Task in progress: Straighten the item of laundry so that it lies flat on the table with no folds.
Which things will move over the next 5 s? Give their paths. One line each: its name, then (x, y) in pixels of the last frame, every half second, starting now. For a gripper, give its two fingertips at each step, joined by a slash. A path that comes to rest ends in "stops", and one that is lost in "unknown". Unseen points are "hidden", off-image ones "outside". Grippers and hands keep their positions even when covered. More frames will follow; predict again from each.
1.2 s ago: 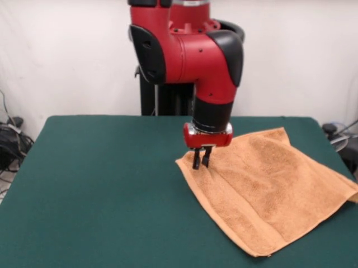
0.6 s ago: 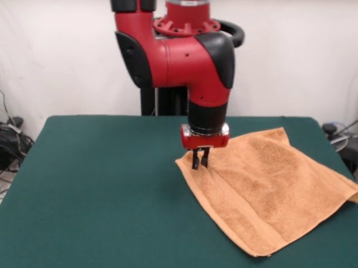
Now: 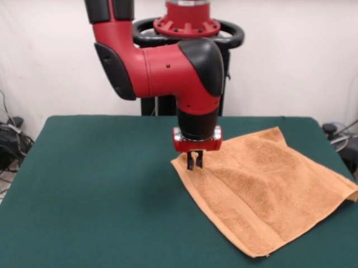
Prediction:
orange towel: (261, 189) (260, 189) (256, 190) (244, 191) (232, 193) (223, 196) (215, 200) (208, 205) (202, 210) (201, 211) (200, 212)
gripper: (199, 166)/(199, 166) (198, 167)/(198, 167) (192, 169)/(192, 169) (177, 176)/(177, 176) (163, 188)/(163, 188) (155, 194)/(155, 194) (146, 202)/(146, 202) (140, 215)/(140, 215) (137, 220)/(137, 220) (138, 221)/(135, 222) (146, 220)/(127, 227)

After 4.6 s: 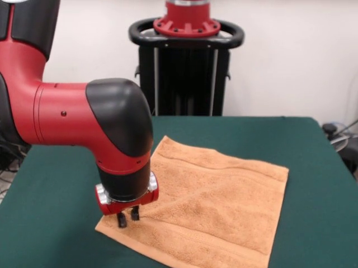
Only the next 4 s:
gripper: (138, 221)/(135, 222) (146, 220)/(127, 227) (145, 219)/(125, 227) (152, 201)/(133, 208) (182, 157)/(164, 164) (224, 123)/(207, 130) (235, 90)/(219, 94) (224, 66)/(208, 68) (235, 55)/(219, 56)

